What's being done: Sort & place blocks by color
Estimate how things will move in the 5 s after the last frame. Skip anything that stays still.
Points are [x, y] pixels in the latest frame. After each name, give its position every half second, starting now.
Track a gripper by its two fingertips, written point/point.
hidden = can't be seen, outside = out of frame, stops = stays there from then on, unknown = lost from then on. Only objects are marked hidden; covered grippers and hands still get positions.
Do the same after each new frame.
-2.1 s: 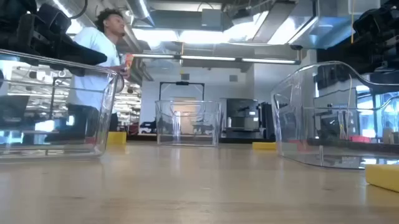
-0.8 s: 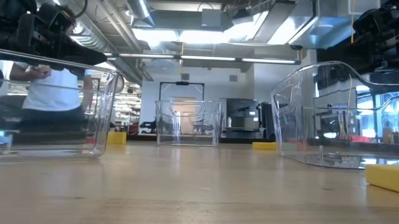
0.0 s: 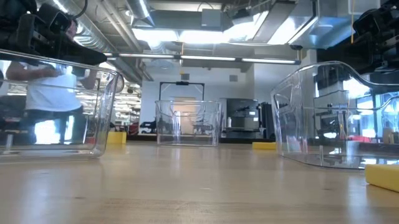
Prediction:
robot's right gripper: [318, 55]/[317, 56] [318, 55]/[317, 56] [318, 55]/[317, 56] [318, 55]/[317, 56] [318, 55]/[317, 56] [318, 55]/[317, 56] [318, 55]/[317, 56] [318, 55]/[317, 56] [318, 55]/[317, 56] [318, 55]/[317, 56] [324, 11]/[323, 12]

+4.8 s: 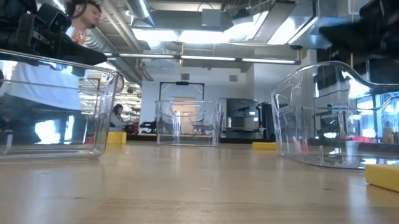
red triangular block: [299, 145] [299, 145] [299, 145] [299, 145] [299, 145] [299, 145] [301, 145] [309, 145] [311, 145] stops
robot's left gripper: [105, 59]/[104, 58] [105, 59]/[104, 58] [105, 59]/[104, 58] [105, 59]/[104, 58] [108, 49]/[107, 48] [119, 72]/[119, 72] [137, 64]/[137, 64] stops
robot's right gripper: [320, 27]/[319, 28] [313, 7]/[310, 13] [287, 46]/[295, 55] [287, 104]/[299, 108] [294, 129]/[295, 129] [288, 133]/[288, 133] [289, 141]/[289, 141] [304, 137]/[304, 137] [296, 120]/[298, 121] [296, 131]/[316, 134] [296, 145]/[318, 147]

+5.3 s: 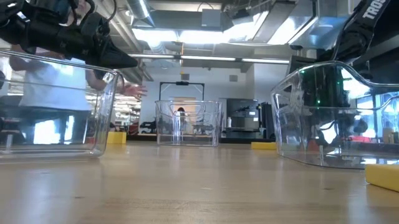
red triangular block: [313, 145] [311, 126] [277, 85] [287, 48] [337, 61] [359, 127] [357, 153] [360, 155] stops
robot's left gripper: [137, 63]/[137, 63] [137, 63]/[137, 63] [137, 55]/[137, 55] [137, 52]/[137, 52] [138, 54]/[138, 54] stops
robot's right gripper: [299, 149]/[320, 150] [302, 143]/[310, 142] [242, 59]/[244, 66] [252, 26]/[249, 37] [341, 77]/[334, 84] [344, 141]/[336, 137] [352, 151]/[336, 144] [338, 85]/[327, 83] [265, 31]/[265, 40] [255, 23]/[254, 34] [255, 24]/[253, 34]

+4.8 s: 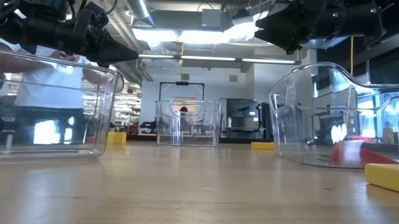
red arch block: [90, 141] [90, 141] [90, 141] [90, 141] [90, 141] [90, 140] [90, 140] [90, 139] [91, 138] [119, 98] [150, 47]
robot's left gripper: [138, 55]/[138, 55] [138, 55]/[138, 55] [138, 56]/[138, 56] [136, 65]/[136, 62] [103, 101]/[91, 105] [100, 130]/[84, 133] [101, 138]/[86, 141] [97, 139]/[82, 141] [93, 138]/[89, 139] [115, 107]/[112, 108] [158, 32]/[157, 33]
robot's right gripper: [255, 24]/[254, 34] [254, 28]/[254, 35] [254, 43]/[254, 44] [254, 44]/[254, 44] stops

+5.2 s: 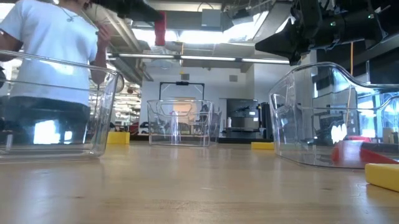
red arch block: [160, 29] [160, 35] [159, 34] [167, 33] [179, 34] [190, 36] [200, 42] [210, 47] [222, 48] [238, 31] [242, 28]
robot's left gripper: [164, 19]/[163, 18] [153, 27]/[153, 25] [157, 22]/[157, 20] [157, 22]/[156, 19] [176, 28]/[175, 26] [190, 27]/[190, 24] [194, 35]/[194, 33] [192, 34]/[192, 29] [157, 30]/[156, 25] [135, 21]/[132, 15] [135, 21]/[133, 16]
robot's right gripper: [254, 47]/[254, 47] [254, 47]/[254, 47] [245, 38]/[245, 39] [207, 34]/[210, 47] [190, 51]/[193, 62] [189, 47]/[192, 58] [189, 47]/[191, 53] [193, 51]/[194, 53] [222, 48]/[222, 50] [238, 30]/[238, 33] [238, 31]/[238, 34]

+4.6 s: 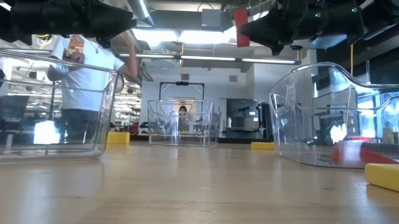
red triangular block: [360, 155] [360, 155] [360, 155] [360, 155] [360, 154] [356, 153] [350, 155] stops
red arch block: [242, 27] [242, 28] [243, 26] [274, 32] [341, 77] [373, 134] [373, 151] stops
robot's left gripper: [135, 21]/[132, 15] [136, 21]/[133, 16] [136, 21]/[133, 16] [136, 21]/[133, 16] [136, 22]/[133, 16] [136, 22]/[133, 17] [136, 22]/[133, 17] [136, 22]/[133, 17] [136, 22]/[133, 17] [136, 26]/[133, 21] [136, 29]/[134, 24]
robot's right gripper: [238, 31]/[238, 33] [238, 32]/[238, 35] [238, 33]/[238, 36] [252, 23]/[250, 27] [357, 94]/[355, 96] [381, 129]/[378, 130] [354, 82]/[347, 87] [304, 79]/[304, 80] [257, 24]/[256, 31] [255, 14]/[253, 22] [255, 15]/[253, 22]

